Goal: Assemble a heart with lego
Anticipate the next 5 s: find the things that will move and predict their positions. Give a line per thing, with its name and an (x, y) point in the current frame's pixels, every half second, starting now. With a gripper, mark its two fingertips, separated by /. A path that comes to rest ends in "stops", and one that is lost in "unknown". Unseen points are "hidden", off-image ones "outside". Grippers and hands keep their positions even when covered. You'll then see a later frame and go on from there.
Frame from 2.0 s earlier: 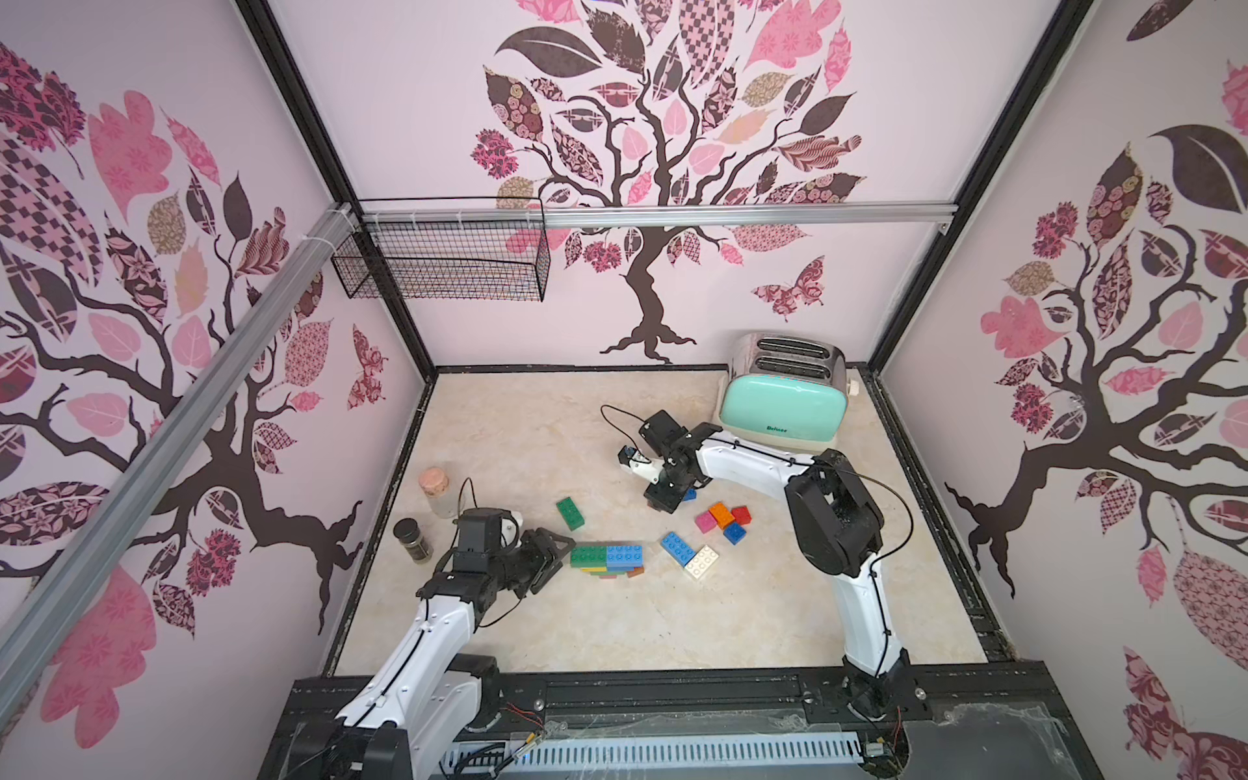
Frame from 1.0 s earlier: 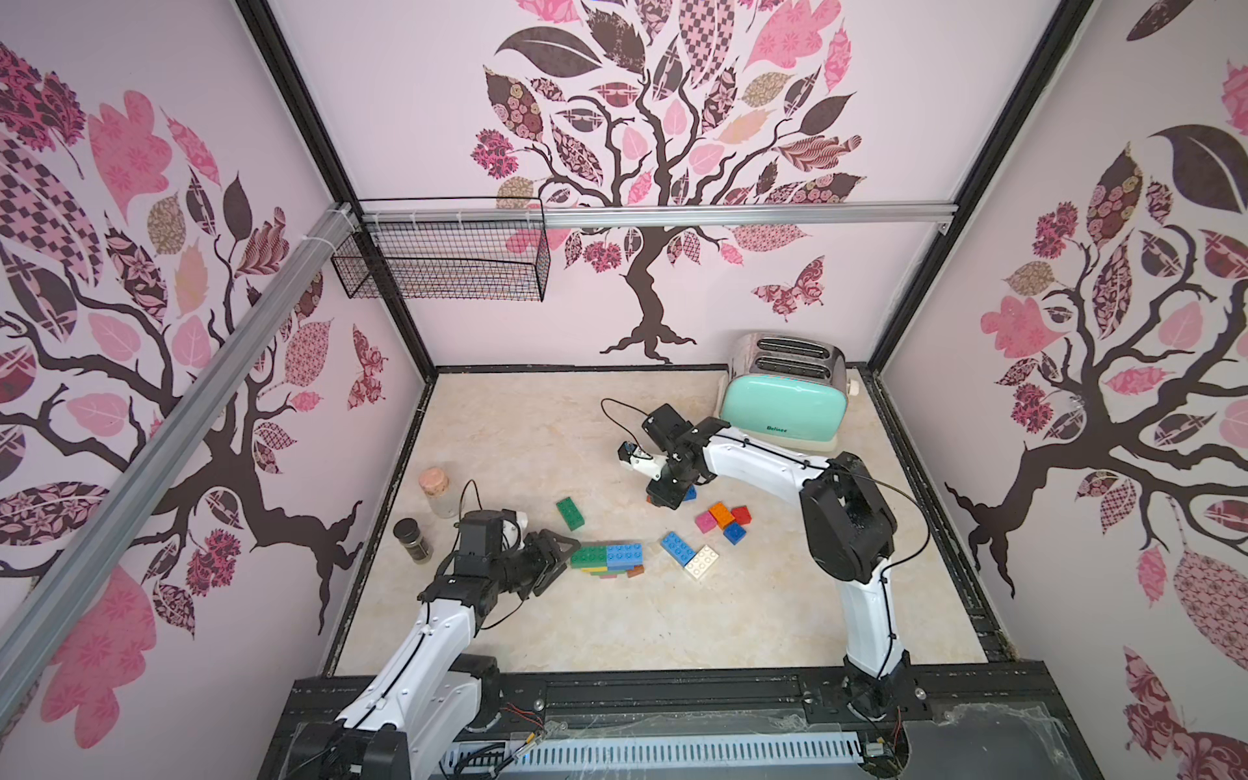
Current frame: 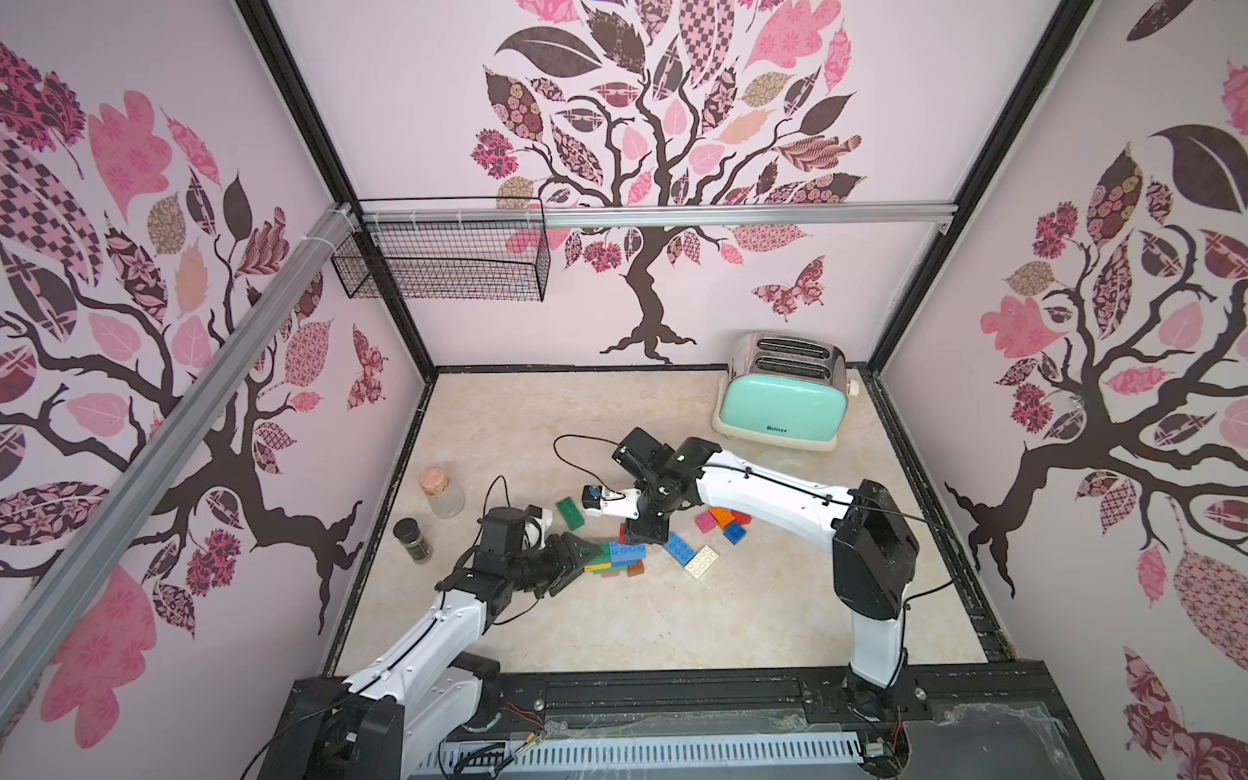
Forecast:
small red brick: (626, 532) (622, 541) (620, 544) (615, 546) (614, 549) hidden hidden hidden hidden hidden (597, 550)
robot's left gripper: (585, 567)/(600, 551) (581, 569)/(597, 552) (580, 571)/(596, 553) (580, 570)/(596, 554) (580, 570)/(596, 554) (580, 569)/(596, 553) (569, 569)/(585, 551) (563, 567)/(576, 546) stops
robot's right gripper: (627, 540)/(628, 524) (623, 549)/(622, 532) (623, 552)/(619, 536) (617, 554)/(613, 537) (617, 555)/(612, 538) (615, 556)/(611, 540) (604, 557)/(601, 540) (601, 556)/(598, 539) (599, 562)/(597, 539) (598, 568)/(596, 538) (626, 549)/(626, 516)

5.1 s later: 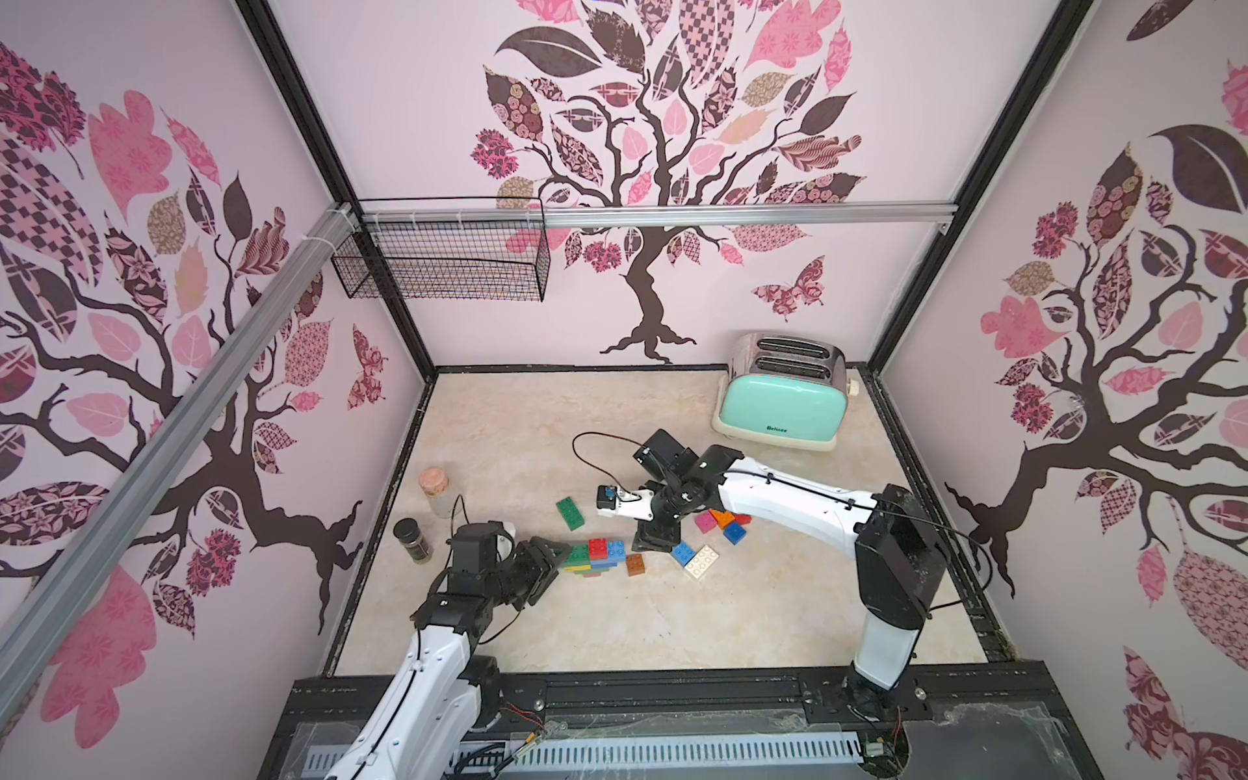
small brown brick: (636, 565) (636, 565) (636, 565) (635, 565) (634, 564) (637, 555) (639, 546) (640, 544) (640, 543) (640, 538) (632, 521)
robot's right gripper: (633, 549)/(633, 517) (642, 562)/(640, 531) (638, 567)/(634, 536) (639, 576)/(635, 549) (638, 574)/(635, 554) (642, 565)/(640, 548) (644, 553)/(643, 535) (642, 555)/(642, 531) (640, 554)/(640, 534) (640, 551)/(639, 536) (636, 527)/(636, 511)

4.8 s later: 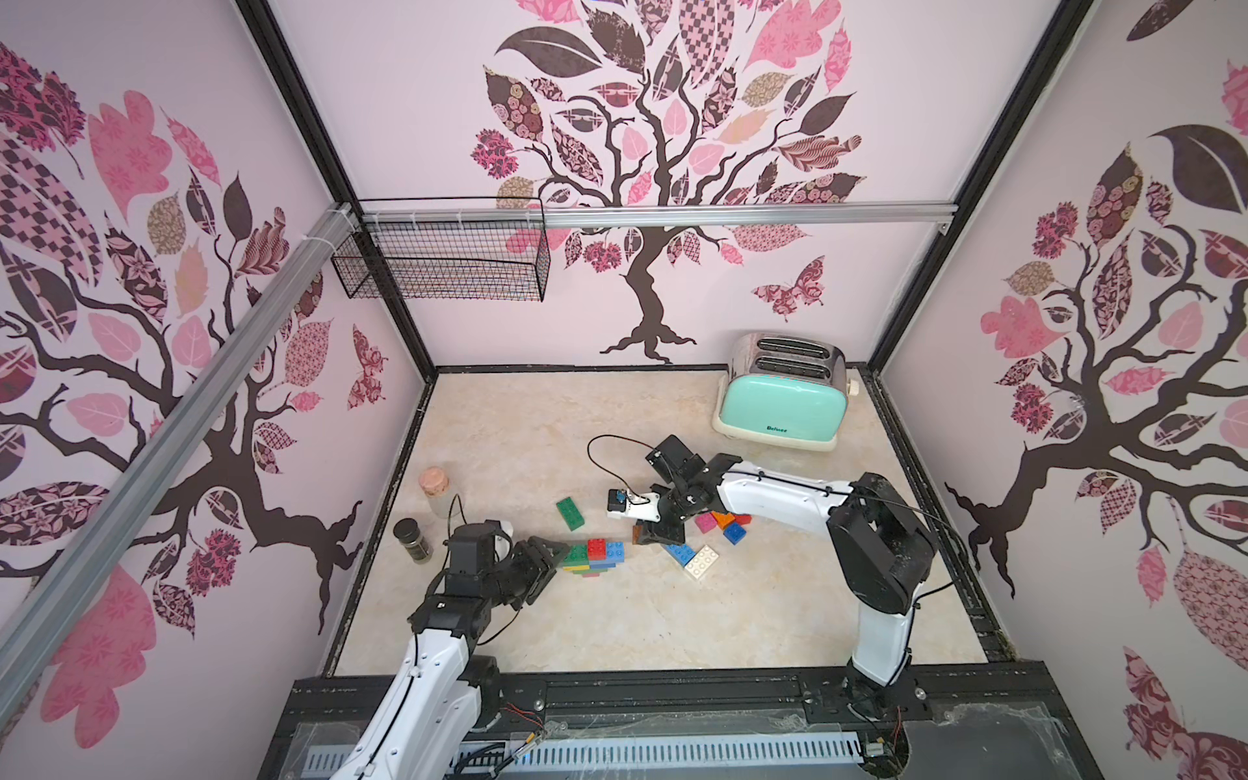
small brown brick: (642, 532) (618, 505) (589, 532) (577, 542) (581, 548) stops
robot's right gripper: (638, 539)/(638, 524) (615, 512)/(614, 495) (575, 544)/(573, 526) (574, 549)/(574, 532) (571, 553)/(571, 536) (574, 554)/(574, 537) (571, 556)/(571, 538) (570, 557)/(569, 540) (577, 558)/(577, 541) stops

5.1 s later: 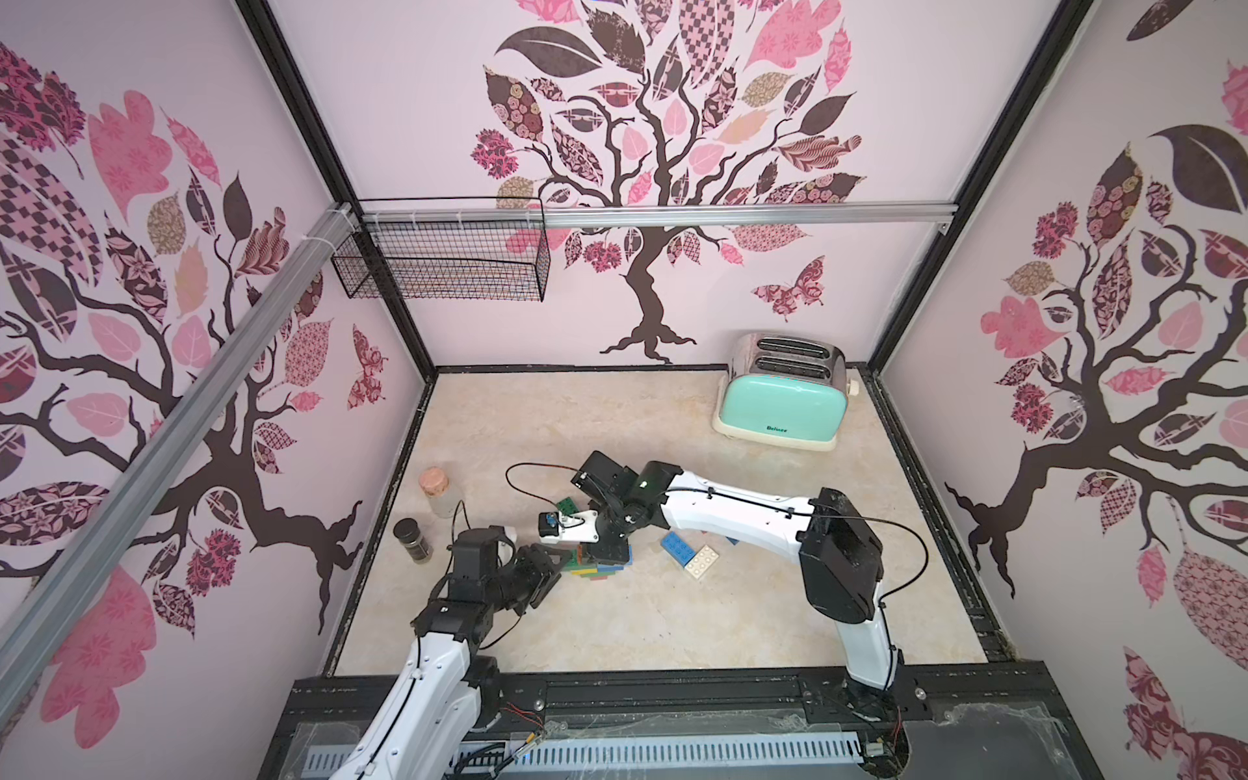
multicolored lego assembly: (593, 558) (594, 558) (601, 560) (601, 560) (603, 559) (604, 561) (595, 578) (588, 584) stops
robot's left gripper: (560, 574)/(570, 556) (560, 574)/(570, 556) (557, 567)/(568, 549) (549, 565)/(559, 547) (545, 563)/(556, 545) (542, 556)/(553, 538) (535, 547)/(547, 529) (534, 548)/(547, 530) (534, 548)/(547, 530) (551, 547)/(568, 532) (588, 544)/(608, 534)
robot's right gripper: (584, 559)/(583, 542) (585, 560)/(583, 543) (597, 570)/(595, 547) (603, 567)/(601, 543) (606, 565)/(604, 549) (608, 563)/(606, 548) (599, 583)/(596, 569) (593, 587)/(591, 567) (584, 579)/(584, 543) (611, 529)/(626, 488) (661, 506)/(696, 474)

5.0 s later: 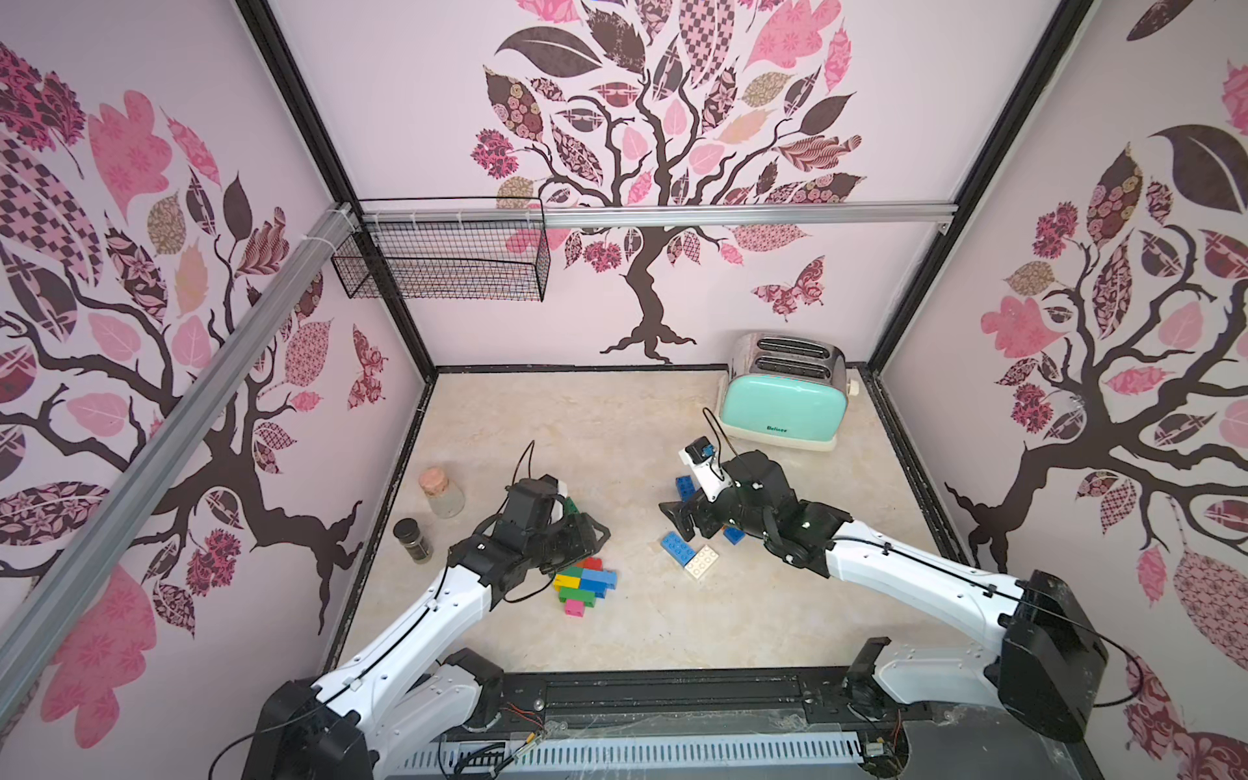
robot's left gripper: (588, 544)/(608, 534) (610, 539)/(630, 530) (612, 534)/(633, 525) (608, 530)/(628, 521) (606, 530)/(626, 520) (608, 532)/(627, 522) (604, 535)/(624, 525) stops
robot's right gripper: (661, 506)/(696, 474) (685, 522)/(722, 505) (687, 538)/(722, 529) (688, 525)/(721, 515) (695, 520)/(715, 512) (707, 518)/(722, 513) (682, 501)/(696, 501) (677, 519)/(692, 518) (663, 518)/(680, 519) (660, 517)/(682, 513) (667, 542)/(682, 525)

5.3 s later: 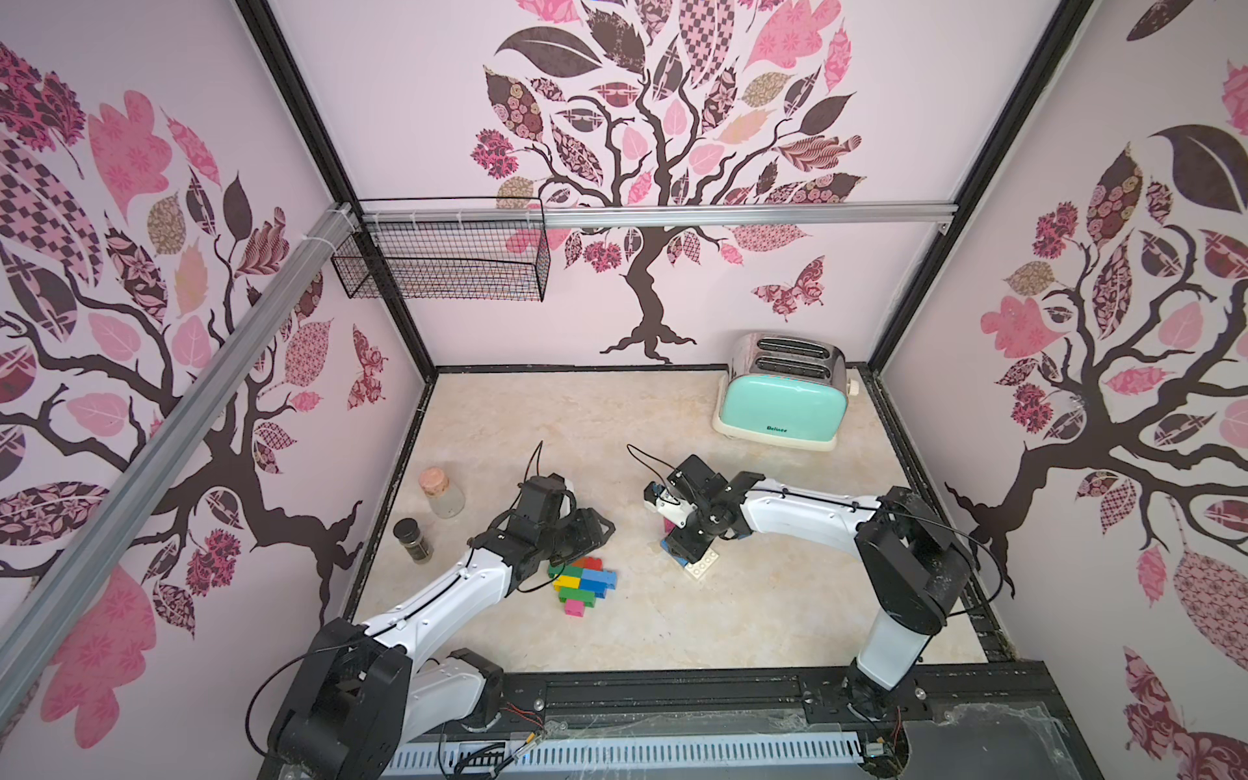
long light blue brick: (677, 548) (677, 548) (676, 548) (675, 549) (675, 550) hidden (673, 522) stops
robot's right gripper: (670, 551)/(682, 532) (665, 555)/(674, 537) (668, 556)/(678, 536) (669, 559)/(677, 542) (665, 547)/(673, 534) (657, 524)/(668, 513) (675, 513)/(680, 499) (673, 515)/(672, 500) stops

